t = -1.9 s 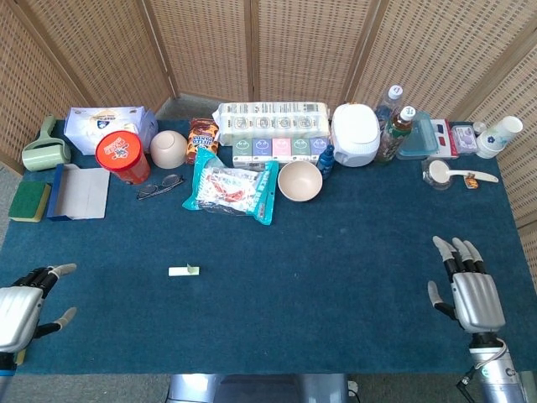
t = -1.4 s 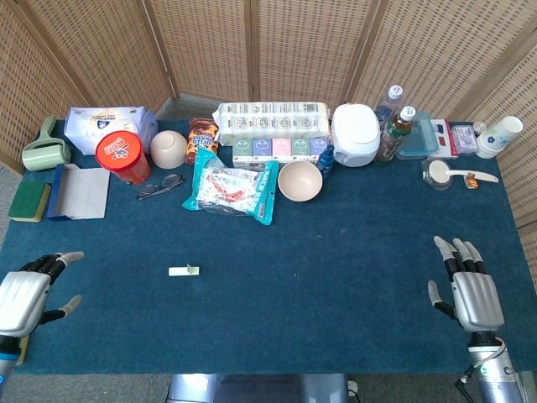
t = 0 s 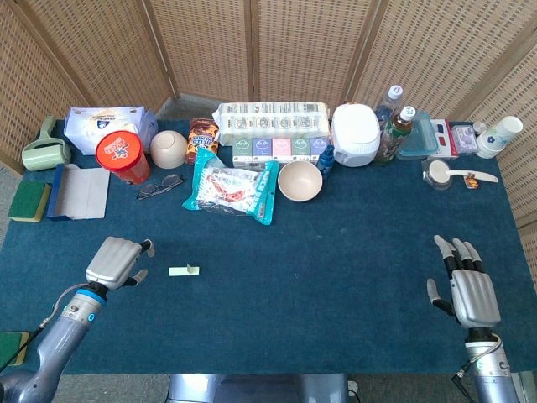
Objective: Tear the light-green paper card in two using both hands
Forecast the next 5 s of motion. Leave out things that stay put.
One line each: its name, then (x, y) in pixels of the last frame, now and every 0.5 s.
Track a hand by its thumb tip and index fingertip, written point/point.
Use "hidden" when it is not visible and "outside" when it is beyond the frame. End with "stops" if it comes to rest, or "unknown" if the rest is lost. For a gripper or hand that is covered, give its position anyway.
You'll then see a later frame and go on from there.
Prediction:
light-green paper card: (184, 271) (184, 271) (184, 271) (183, 272) (182, 271) (178, 264) (174, 251) (180, 248) (192, 249) (206, 249) (219, 253)
left robot hand: (146, 271)/(152, 254) (161, 275)/(167, 259) (172, 276)/(178, 262) (175, 277)/(180, 264) (175, 276)/(179, 266) (170, 268)/(175, 258) (166, 254)/(171, 244) (171, 250)/(177, 240) (182, 250)/(191, 241) (196, 250)/(205, 241) (209, 253)/(217, 245)
right robot hand: (430, 280)/(436, 237) (431, 281)/(438, 238) (434, 282)/(441, 238) (439, 283)/(447, 240) (441, 284)/(451, 241) (435, 282)/(444, 238) (409, 278)/(416, 234) (371, 276)/(372, 231) (341, 274)/(337, 234) (319, 273)/(310, 246) (295, 273)/(287, 254)

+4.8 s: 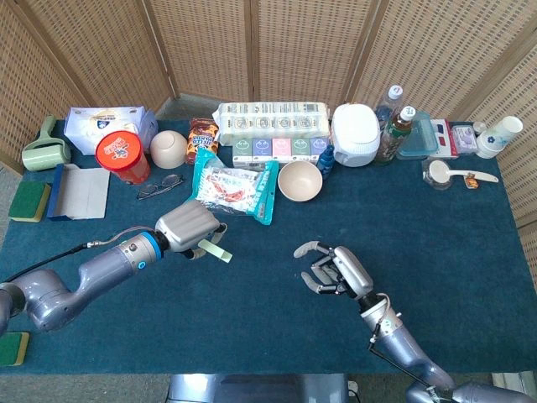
light-green paper card: (215, 250) (225, 258) (233, 261) (237, 262) (236, 263) (238, 262) (236, 262) stops
left robot hand: (205, 250)/(213, 243) (215, 257)/(223, 249) (223, 260)/(231, 253) (227, 261)/(235, 254) stops
right robot hand: (303, 274)/(295, 255) (283, 273)/(274, 252) (265, 280)/(253, 257) (257, 285)/(246, 263) (255, 283)/(243, 260) (251, 285)/(240, 265) (248, 285)/(240, 270) (248, 284)/(241, 272) (247, 281)/(243, 275) stops

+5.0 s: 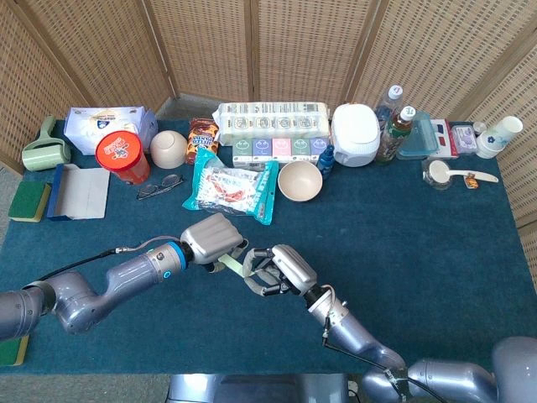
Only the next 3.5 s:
light-green paper card: (234, 265) (229, 267) (205, 264) (185, 256) (177, 254) (175, 248) (205, 221) (206, 221)
small light-green paper piece: hidden hidden (261, 277) (292, 267) (300, 264) stops
left robot hand: (225, 264)/(232, 257) (217, 264)/(224, 258) (195, 262)/(202, 256) (175, 255)/(182, 249) (167, 253)/(172, 246) (158, 256)/(164, 240) (146, 261)/(163, 212) (116, 269)/(122, 216)
right robot hand: (245, 278)/(246, 274) (248, 280)/(248, 276) (260, 278)/(260, 273) (293, 270)/(291, 264) (310, 269)/(304, 256) (318, 263)/(308, 239) (325, 259)/(317, 230) (337, 254)/(331, 220)

